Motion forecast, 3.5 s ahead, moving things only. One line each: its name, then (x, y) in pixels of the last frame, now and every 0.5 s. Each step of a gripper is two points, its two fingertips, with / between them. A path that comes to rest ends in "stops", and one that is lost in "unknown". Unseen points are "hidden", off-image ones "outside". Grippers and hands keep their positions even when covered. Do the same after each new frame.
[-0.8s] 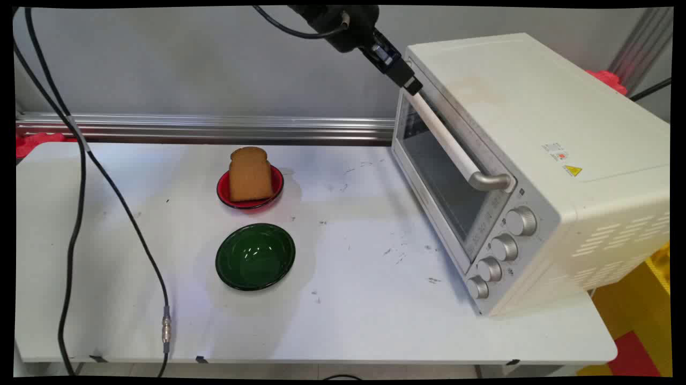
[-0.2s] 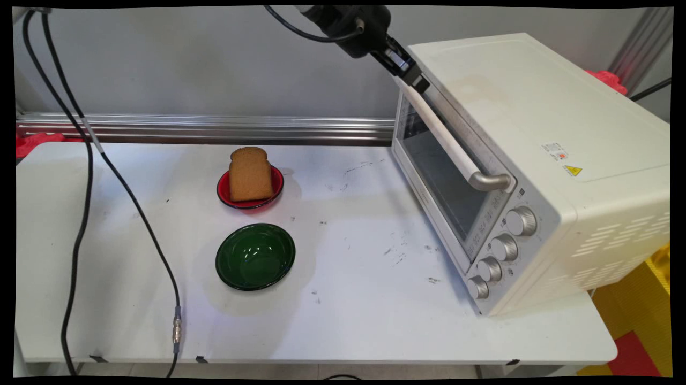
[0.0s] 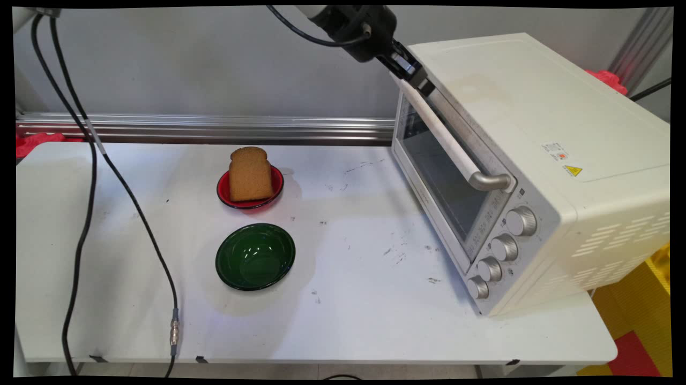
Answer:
toaster oven glass door with handle: (445, 159) (445, 159) (445, 159) (442, 160) (431, 163) (418, 169) (407, 175) (397, 181)
robot gripper: (431, 92)/(424, 95) (440, 100)/(433, 103) (444, 109)/(438, 111) (440, 117)/(434, 119) (420, 130)/(415, 133) (397, 146)/(391, 148) (378, 161)/(372, 162) (361, 174)/(356, 175)

